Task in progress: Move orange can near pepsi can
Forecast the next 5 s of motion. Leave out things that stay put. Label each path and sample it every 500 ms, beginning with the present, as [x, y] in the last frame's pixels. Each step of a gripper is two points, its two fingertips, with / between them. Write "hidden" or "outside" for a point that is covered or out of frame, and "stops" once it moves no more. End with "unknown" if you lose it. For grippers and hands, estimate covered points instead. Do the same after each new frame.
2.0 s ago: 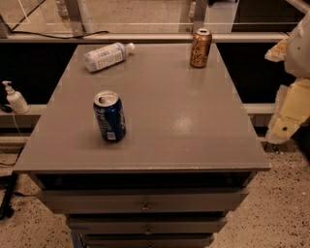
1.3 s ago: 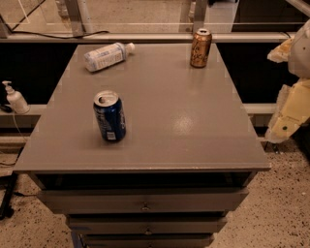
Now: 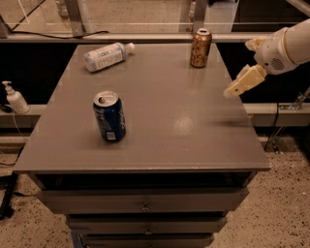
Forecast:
orange can: [201, 48] [201, 48] [201, 48] [201, 48] [201, 48] [201, 48] [199, 47] [202, 48] [205, 49] [209, 48] [212, 47]
robot gripper: [226, 94]/[246, 44] [222, 94]/[244, 46] [213, 89]/[238, 49] [204, 77]/[233, 46] [196, 66]/[227, 40] [187, 59]/[211, 38] [184, 52]/[195, 39] [188, 53]/[197, 41] [192, 54]/[198, 43] [195, 54]/[201, 42] [198, 55]/[204, 42]

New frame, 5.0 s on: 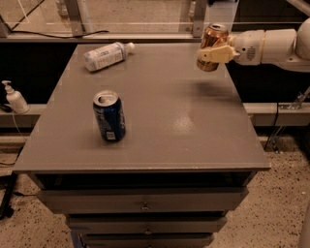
orange can: [212, 47] [205, 60] [201, 62] [192, 70] [183, 81] [171, 94] [157, 105] [146, 109] [141, 111] [139, 111] [138, 111]
robot gripper: [198, 55]/[204, 42] [191, 67]/[197, 53] [187, 70]/[193, 56] [179, 80]/[185, 64] [170, 92]/[176, 75] [159, 105]/[165, 87] [144, 117]/[151, 98] [134, 122]/[141, 102] [131, 125]/[136, 104] [129, 128]/[134, 103] [130, 132]/[135, 98]

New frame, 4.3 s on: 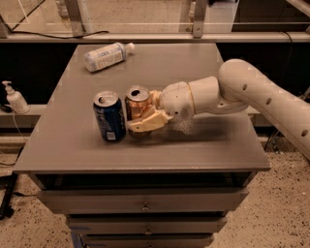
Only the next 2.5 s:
robot gripper: [128, 126]/[134, 105] [129, 131]/[135, 100] [130, 136]/[136, 95] [139, 133]/[143, 85] [162, 117]/[164, 66] [186, 101]/[184, 47]

